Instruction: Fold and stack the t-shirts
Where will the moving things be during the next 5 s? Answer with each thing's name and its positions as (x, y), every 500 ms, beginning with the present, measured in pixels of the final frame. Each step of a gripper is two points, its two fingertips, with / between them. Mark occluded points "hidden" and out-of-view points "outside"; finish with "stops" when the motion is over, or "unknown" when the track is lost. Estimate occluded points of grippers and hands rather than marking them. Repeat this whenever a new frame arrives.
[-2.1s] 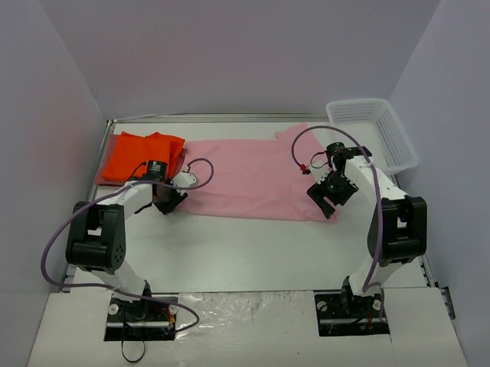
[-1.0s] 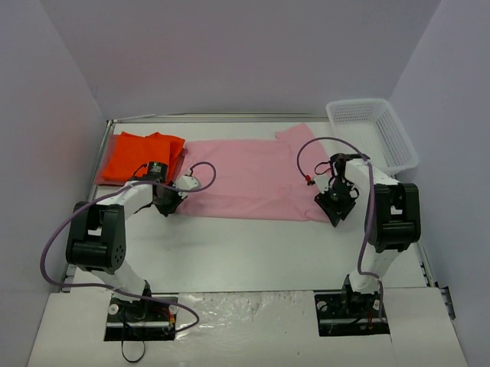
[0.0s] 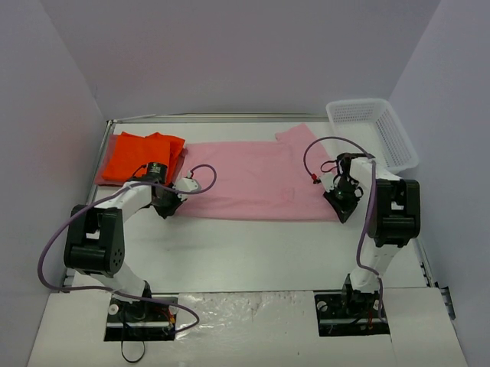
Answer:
pink t-shirt: (259, 180) (259, 183) (261, 200) (263, 217) (264, 224) stops
robot's left gripper: (173, 214)/(173, 214) (171, 219)/(171, 219) (165, 233)/(165, 233) (160, 242)/(162, 250) (165, 230)/(168, 241) (183, 190)/(187, 195) (178, 198)/(181, 202) (180, 186)/(185, 190) (185, 185)/(185, 185) stops
robot's right gripper: (342, 222)/(342, 222) (345, 223)/(345, 223) (354, 234)/(354, 234) (355, 246)/(365, 235) (354, 229)/(365, 217) (328, 183)/(338, 176) (316, 184)/(324, 178) (312, 180)/(320, 174) (311, 180)/(319, 174) (307, 170)/(315, 165) (303, 167)/(311, 163)

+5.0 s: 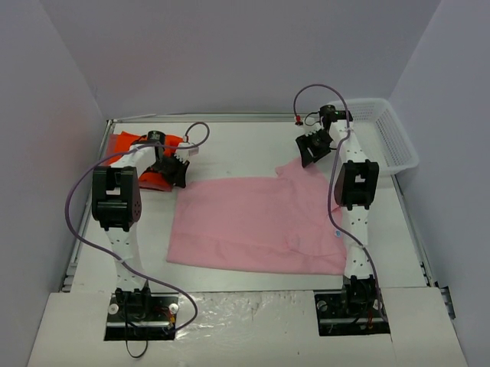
pink t-shirt: (264, 224) (264, 224) (264, 224) (264, 223) (262, 225) (261, 229) (260, 233) stops
robot's left gripper: (186, 187)/(186, 187) (186, 187)/(186, 187) (187, 187)/(187, 187) (184, 183)/(184, 183) (181, 178)/(181, 178) (177, 194)/(177, 194) (175, 207)/(175, 207) (174, 212)/(175, 214) (175, 214)/(176, 215) (175, 214)/(176, 216) (167, 221)/(170, 224)
robot's right gripper: (303, 166)/(311, 162) (302, 162)/(304, 161) (302, 161)/(302, 161) (305, 163)/(305, 163) (311, 152)/(311, 152) (320, 169)/(320, 169) (325, 187)/(325, 187) (327, 201)/(327, 201) (326, 215)/(330, 212) (323, 213)/(328, 209) (302, 216)/(306, 213)

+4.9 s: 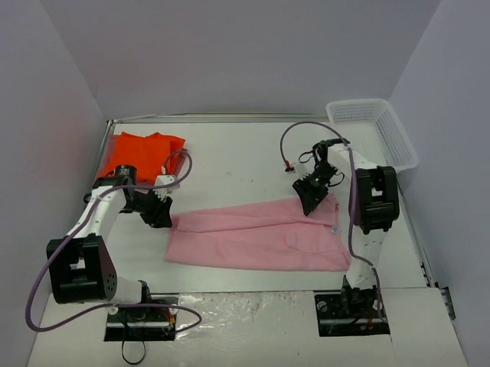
robot's right gripper: (306, 214)/(309, 211) (298, 213)/(301, 211) (300, 216)/(300, 216) (301, 225)/(301, 225) (307, 243)/(308, 241) (299, 228)/(299, 227) (303, 233)/(303, 232) (314, 237)/(314, 236) (320, 243)/(320, 242) (310, 229)/(310, 228) (293, 237)/(294, 236)

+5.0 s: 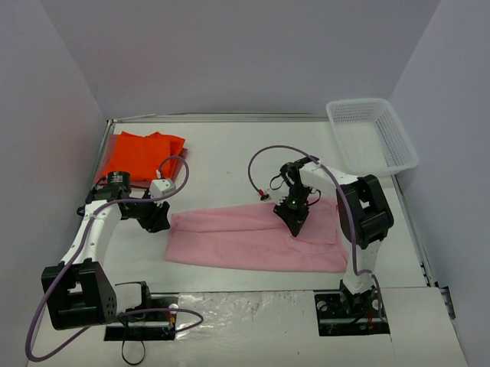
robot's left gripper: (165, 221)/(169, 227) (164, 220)/(170, 228) (169, 210)/(175, 219) (179, 214)/(182, 219) (183, 215)/(185, 220) (187, 218)/(187, 218) (184, 200)/(184, 200) (191, 193)/(191, 193) (196, 186)/(196, 186) (191, 206)/(191, 206) (181, 232)/(181, 232)
robot's right gripper: (294, 236)/(294, 236) (291, 241)/(291, 241) (299, 228)/(299, 227) (302, 226)/(303, 225) (302, 228)/(302, 228) (301, 230)/(302, 229) (301, 230)/(301, 230) stops

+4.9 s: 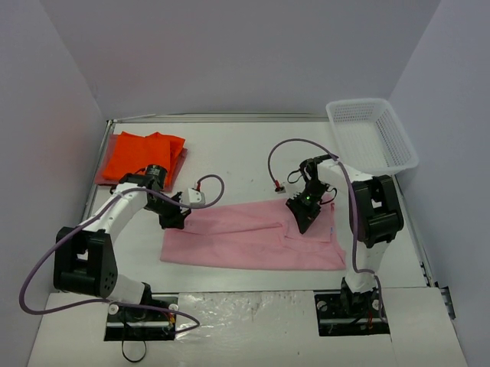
pink t-shirt: (256, 236) (256, 236) (255, 236) (256, 228) (254, 220) (248, 206) (242, 190) (242, 187) (242, 186) (244, 187) (253, 193)
robot's left gripper: (183, 228)/(183, 228) (178, 231)/(178, 234) (177, 232)/(177, 236) (174, 236)/(175, 238) (172, 245)/(173, 246) (173, 221)/(174, 223) (167, 221)/(169, 224) (163, 217)/(166, 221) (158, 211)/(161, 215) stops
robot's right gripper: (301, 233)/(301, 233) (301, 235)/(301, 235) (302, 235)/(302, 235) (300, 216)/(300, 216) (294, 198)/(294, 198) (282, 173)/(282, 173) (248, 140)/(248, 140) (238, 140)/(238, 140) (215, 198)/(215, 198) (218, 220)/(218, 220) (235, 232)/(235, 232)

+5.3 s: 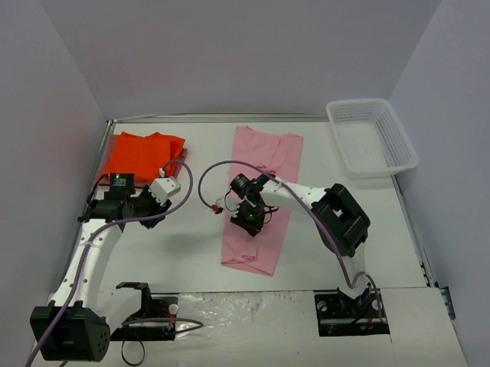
pink t-shirt: (260, 199) (273, 194) (276, 193) (276, 193) (272, 188) (267, 181) (263, 178) (259, 175) stops
robot's left gripper: (160, 212)/(164, 217) (168, 216)/(171, 221) (184, 198)/(190, 212) (216, 194)/(219, 198) (247, 193)/(250, 196) (234, 179)/(239, 183) (201, 166)/(210, 172) (161, 174)/(182, 185) (151, 194)/(175, 200) (145, 191)/(169, 194) (140, 185)/(165, 185)
robot's right gripper: (253, 236)/(253, 236) (278, 229)/(278, 229) (286, 227)/(288, 224) (303, 204)/(303, 204) (298, 197)/(298, 197) (286, 186)/(286, 186) (272, 187)/(279, 181) (310, 189)/(330, 177) (320, 192)/(345, 185) (318, 184)/(343, 178) (317, 183)/(342, 181)

